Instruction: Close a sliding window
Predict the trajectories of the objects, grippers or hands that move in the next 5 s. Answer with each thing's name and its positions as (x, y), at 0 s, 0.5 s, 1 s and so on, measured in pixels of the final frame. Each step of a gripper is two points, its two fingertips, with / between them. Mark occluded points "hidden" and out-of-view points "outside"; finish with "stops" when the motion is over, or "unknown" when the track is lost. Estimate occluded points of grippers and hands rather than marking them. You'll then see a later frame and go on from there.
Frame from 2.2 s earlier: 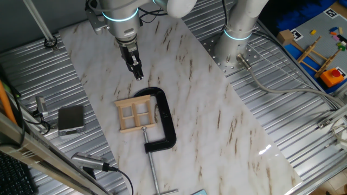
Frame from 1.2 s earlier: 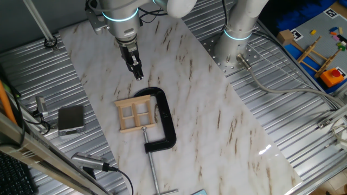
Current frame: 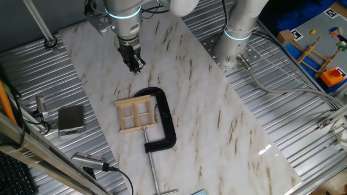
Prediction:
gripper: (136, 75)/(131, 70) (134, 72)/(134, 72) (134, 72)/(134, 72) (134, 72)/(134, 72) (134, 72)/(134, 72) (136, 86)/(136, 86) (138, 106)/(138, 106) (139, 109)/(139, 109) (139, 109)/(139, 109) (149, 107)/(149, 107) (148, 113)/(148, 113)

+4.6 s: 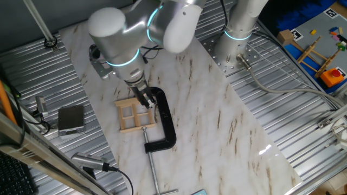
gripper: (150, 108)/(150, 108) (148, 113)/(148, 113) (146, 115)/(146, 115) (146, 115)/(146, 115) (146, 114)/(146, 114) (146, 114)/(146, 114) (145, 114)/(145, 114) (145, 116)/(145, 116) (145, 120)/(145, 118) (146, 122)/(144, 116) (147, 124)/(144, 114)

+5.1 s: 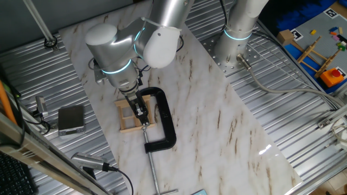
gripper: (147, 125)/(144, 115) (147, 125)/(144, 116) (147, 125)/(144, 116) (147, 125)/(143, 116) (147, 126)/(143, 114) (148, 129)/(142, 114) stops

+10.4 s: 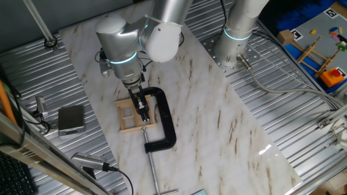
gripper: (148, 123)/(144, 112) (148, 120)/(143, 109) (148, 123)/(144, 111) (146, 128)/(142, 116) (145, 134)/(142, 122) (146, 136)/(143, 124) (147, 138)/(144, 125) (148, 136)/(145, 124) stops

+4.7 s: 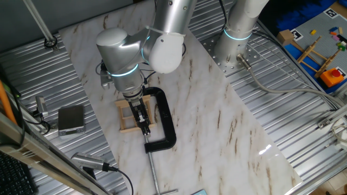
gripper: (149, 136)/(145, 124) (150, 134)/(146, 122) (150, 131)/(146, 119) (150, 127)/(145, 115) (150, 128)/(147, 116) (152, 125)/(146, 114) (151, 116)/(142, 104) (150, 113)/(142, 104) (147, 109)/(145, 107) (146, 109)/(146, 109) (140, 99)/(140, 99)

